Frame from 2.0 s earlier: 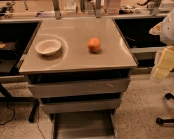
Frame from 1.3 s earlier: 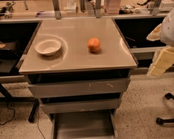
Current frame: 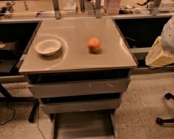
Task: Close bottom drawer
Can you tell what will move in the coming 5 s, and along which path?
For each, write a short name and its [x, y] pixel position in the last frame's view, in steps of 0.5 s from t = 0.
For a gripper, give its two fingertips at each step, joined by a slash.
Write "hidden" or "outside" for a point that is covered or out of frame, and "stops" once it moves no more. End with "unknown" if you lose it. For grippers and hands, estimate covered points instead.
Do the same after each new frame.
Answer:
robot gripper with yellow padded fingers: [147, 58]/[148, 64] [140, 82]/[142, 89] [133, 105]/[134, 112] [127, 120]/[128, 126] [122, 125]/[123, 131] [110, 134]/[111, 138] outside outside outside outside outside

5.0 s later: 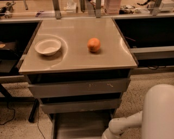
gray drawer: [84, 131] [84, 131] [84, 131] [84, 131] [84, 131] [84, 127] [83, 122] [82, 118] [82, 116] stops

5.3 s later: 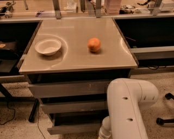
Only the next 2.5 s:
robot gripper with yellow padded fingers: [99, 134]/[99, 138] [98, 132]/[98, 136] [98, 129]/[98, 133] [98, 127]/[97, 131] [98, 125]/[97, 133] [98, 124]/[97, 135]

